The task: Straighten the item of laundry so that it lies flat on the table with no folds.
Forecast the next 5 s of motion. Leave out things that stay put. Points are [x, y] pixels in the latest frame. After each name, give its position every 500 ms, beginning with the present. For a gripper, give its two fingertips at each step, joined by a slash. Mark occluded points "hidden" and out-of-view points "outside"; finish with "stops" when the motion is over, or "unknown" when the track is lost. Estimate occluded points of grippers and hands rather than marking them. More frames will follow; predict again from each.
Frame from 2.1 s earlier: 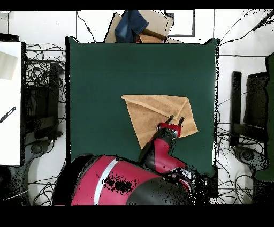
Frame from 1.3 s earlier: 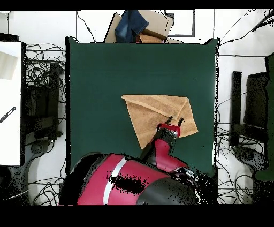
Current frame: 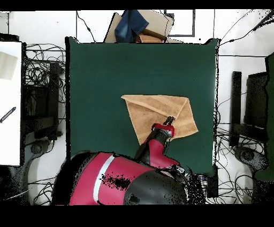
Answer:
red and black robot gripper: [170, 116]/[173, 117] [168, 120]/[172, 121] [166, 121]/[169, 122] [165, 120]/[168, 121] stops

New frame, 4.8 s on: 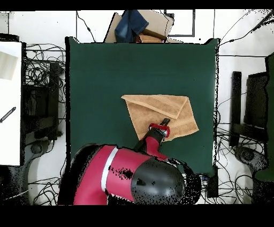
red and black robot gripper: [166, 119]/[170, 119] [166, 119]/[170, 119] [166, 118]/[170, 119] [167, 116]/[171, 118] [168, 116]/[171, 117] [168, 116]/[171, 117] [168, 116]/[171, 117] [168, 116]/[171, 117] [168, 116]/[171, 117] [168, 115]/[172, 116] [169, 111]/[172, 112]

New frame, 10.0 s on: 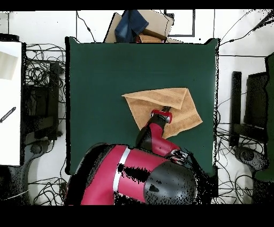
tan towel: [162, 112] [162, 112] [162, 112] [162, 112] [163, 112] [164, 109] [164, 109] [164, 108] [163, 106] [163, 103] [163, 100]
red and black robot gripper: [166, 106]/[170, 107] [166, 106]/[170, 107] [166, 106]/[170, 107] [166, 106]/[170, 107] [166, 105]/[170, 106] [168, 102]/[171, 103] [168, 101]/[171, 102] [168, 100]/[171, 101] [167, 96]/[171, 97] [167, 84]/[172, 84] [173, 70]/[177, 71]

